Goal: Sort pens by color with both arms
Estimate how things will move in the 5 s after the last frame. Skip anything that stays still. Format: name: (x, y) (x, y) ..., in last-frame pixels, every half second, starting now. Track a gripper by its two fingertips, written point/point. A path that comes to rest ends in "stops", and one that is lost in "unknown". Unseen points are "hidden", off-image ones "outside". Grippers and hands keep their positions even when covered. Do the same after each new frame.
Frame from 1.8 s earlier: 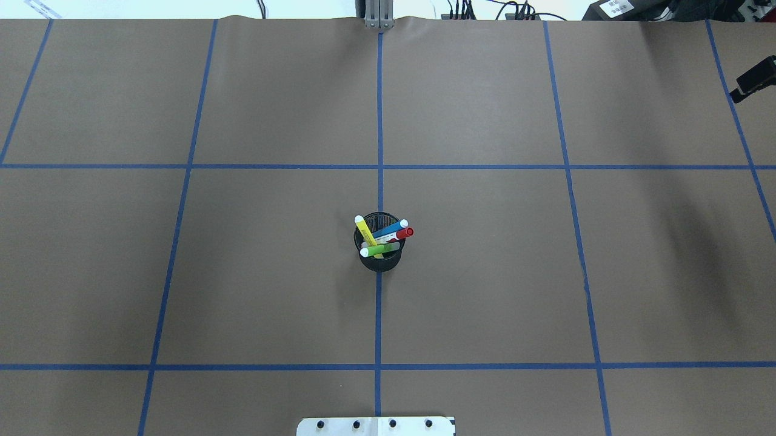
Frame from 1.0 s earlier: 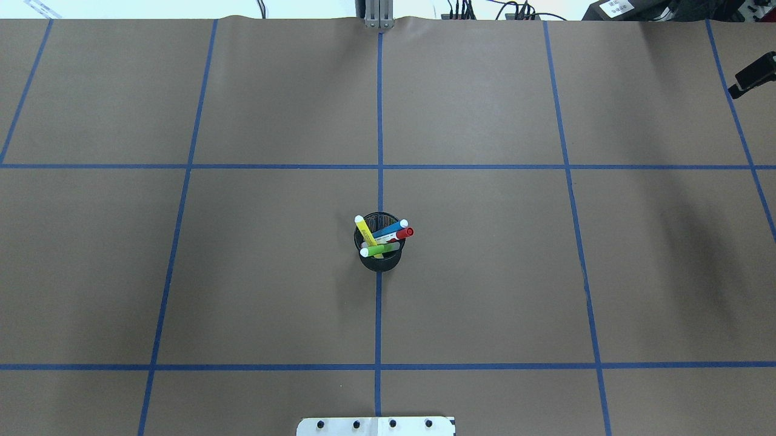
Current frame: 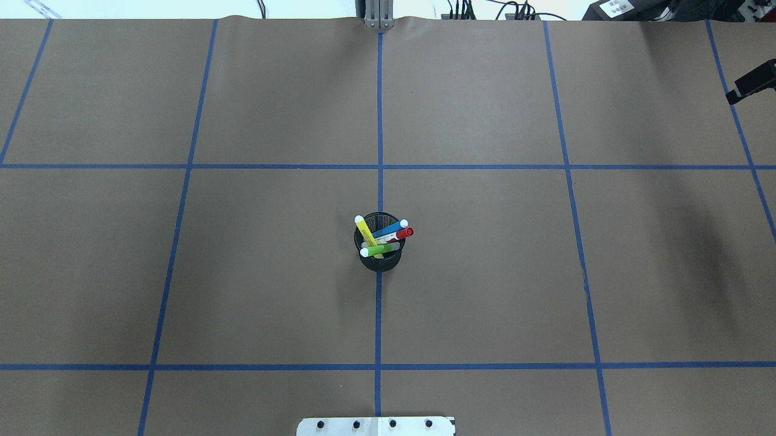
robot's right gripper: (696, 85)/(736, 79) (576, 92)/(616, 95) (510, 114)/(550, 120) (479, 138)/(520, 142) (459, 160)/(500, 160) (408, 187)/(450, 186) (380, 191)/(423, 195) (390, 197)/(431, 202) (387, 214)/(420, 218) (383, 221)/(411, 223) (384, 221)/(408, 223)

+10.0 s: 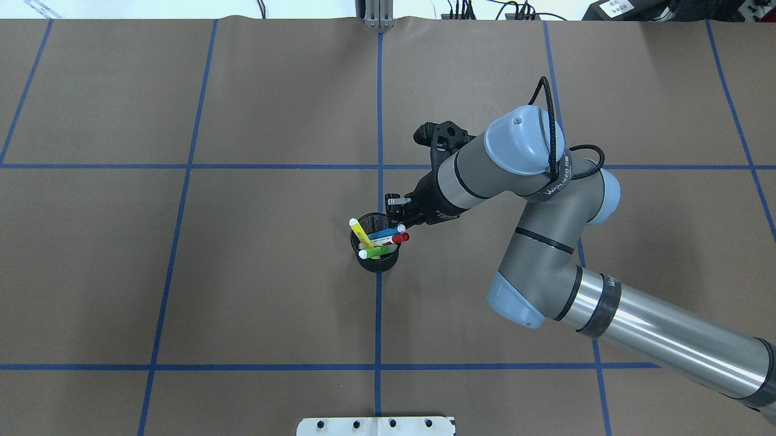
blue pen: (383, 234) (383, 235) (382, 236) (382, 236) (383, 236) (383, 236) (383, 236) (383, 236) (382, 236) (382, 234) (391, 219)
robot's right gripper: (390, 222)/(402, 223) (391, 223)/(399, 224) (391, 223)/(396, 223) (387, 223)/(399, 224) (384, 222)/(406, 224) (385, 224)/(406, 226) (388, 227)/(401, 228) (389, 229)/(398, 230) (389, 230)/(398, 230) (389, 227)/(398, 227) (399, 210)/(407, 211)

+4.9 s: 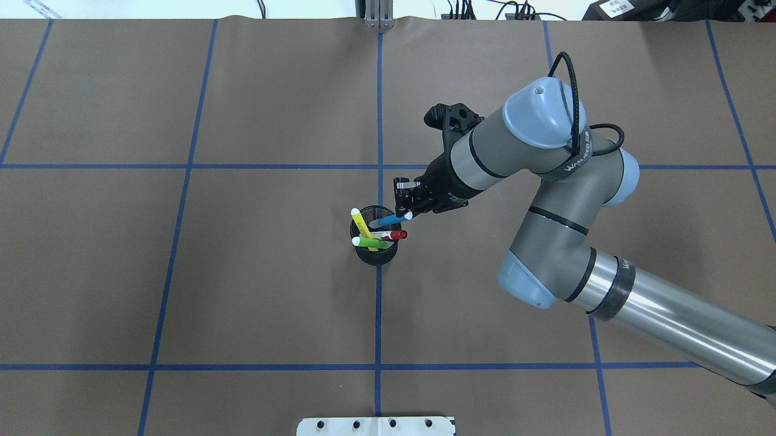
blue pen: (390, 220) (398, 206) (420, 172) (445, 124) (435, 92) hidden hidden hidden (404, 157) stops
robot's left gripper: outside outside outside outside (4, 91)/(64, 78) (164, 140)/(223, 123) (199, 152)/(258, 135) (234, 152)/(292, 135) (241, 155)/(299, 139) (269, 154)/(325, 134) (316, 171)/(368, 151)
robot's right gripper: (397, 212)/(406, 213) (407, 196)/(416, 198) (427, 164)/(436, 166) (455, 111)/(465, 114) (441, 89)/(450, 91) (433, 100)/(442, 101) (420, 128)/(428, 129) (415, 140)/(424, 141) (411, 147)/(423, 147) (415, 134)/(458, 129) (453, 134)/(499, 124)

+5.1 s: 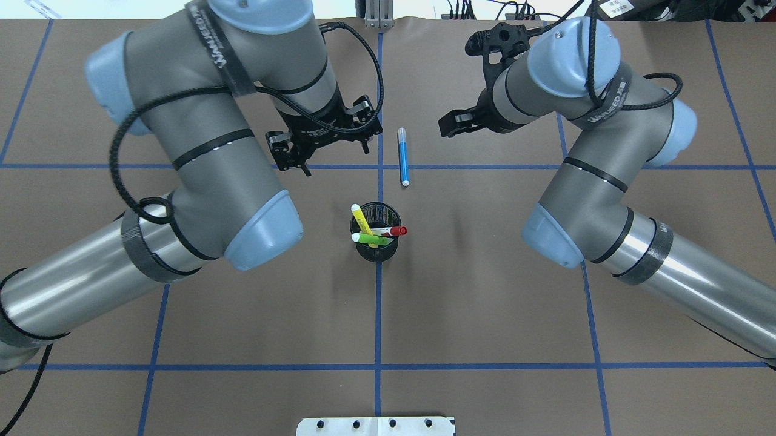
robot's left gripper: (324, 174)/(375, 153) (362, 195)/(406, 172) (376, 210)/(410, 190) (376, 220)/(406, 202) (382, 232)/(409, 216) (387, 239)/(409, 226) (391, 237)/(407, 229) (390, 235)/(406, 227) (390, 234)/(405, 226) (394, 233)/(402, 228) (394, 228)/(402, 223)
robot's right gripper: (457, 138)/(502, 128) (468, 157)/(510, 147) stops

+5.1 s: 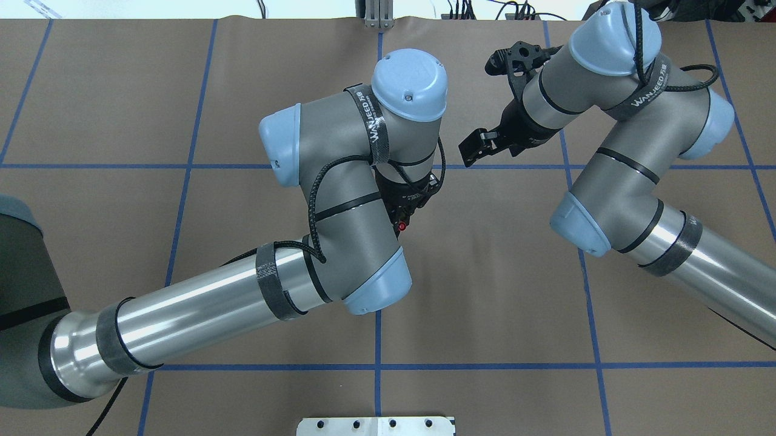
white marker with red cap: (387, 228) (379, 209) (373, 171) (379, 119) (369, 104) (368, 114) (374, 154) (375, 162) (375, 162) (375, 162) hidden
robot's left gripper: (393, 226)/(402, 221) (382, 211)/(391, 205) (371, 168)/(382, 163) (377, 124)/(387, 120) (363, 108)/(372, 106) (367, 113)/(376, 110) (358, 114)/(387, 107) (296, 101)/(330, 96) (204, 98)/(242, 97) (170, 90)/(209, 90) (162, 90)/(201, 90)
robot's right gripper: (466, 162)/(509, 152) (466, 162)/(508, 153) (464, 165)/(507, 155) (455, 166)/(498, 156) (453, 166)/(495, 156) (452, 165)/(495, 155) (440, 157)/(484, 151) (400, 160)/(448, 162) (367, 174)/(415, 184) (364, 193)/(415, 209) (361, 196)/(410, 217)

